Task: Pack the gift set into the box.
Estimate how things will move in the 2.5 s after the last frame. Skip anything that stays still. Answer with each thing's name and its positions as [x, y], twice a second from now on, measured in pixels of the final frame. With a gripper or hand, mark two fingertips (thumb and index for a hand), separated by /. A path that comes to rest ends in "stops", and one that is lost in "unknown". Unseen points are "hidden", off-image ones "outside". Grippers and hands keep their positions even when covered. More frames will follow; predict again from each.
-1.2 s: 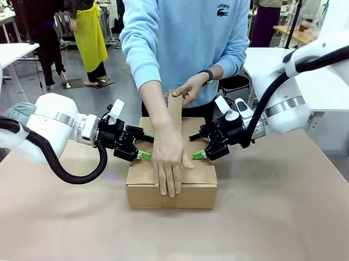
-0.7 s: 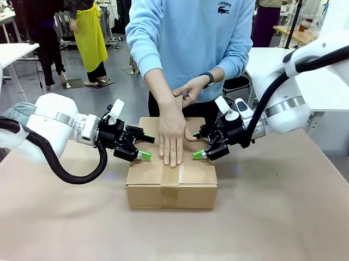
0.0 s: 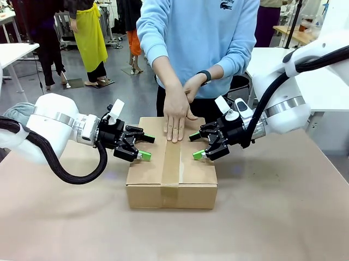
brown tape roll: hidden hidden hidden [215, 120] [221, 118] [225, 117]
hand on the left: [197, 118]/[180, 140] [194, 108]/[180, 126] [188, 115]/[180, 127] [178, 121]/[174, 130] [164, 122]/[160, 130] [153, 122]/[149, 129]
hand on the right: [178, 95]/[174, 100] [180, 104]/[178, 110] [199, 115]/[200, 120] [214, 121]/[218, 124] [218, 119]/[224, 120] [222, 118]/[228, 117]
robot's left gripper: [151, 158]/[155, 141] [151, 158]/[155, 141] [151, 158]/[155, 141] [151, 158]/[155, 141] [88, 121]/[95, 103] [58, 121]/[64, 104]
robot's right gripper: [190, 140]/[193, 156] [190, 140]/[193, 156] [190, 140]/[193, 156] [190, 140]/[193, 156] [242, 94]/[241, 111] [254, 93]/[252, 109]

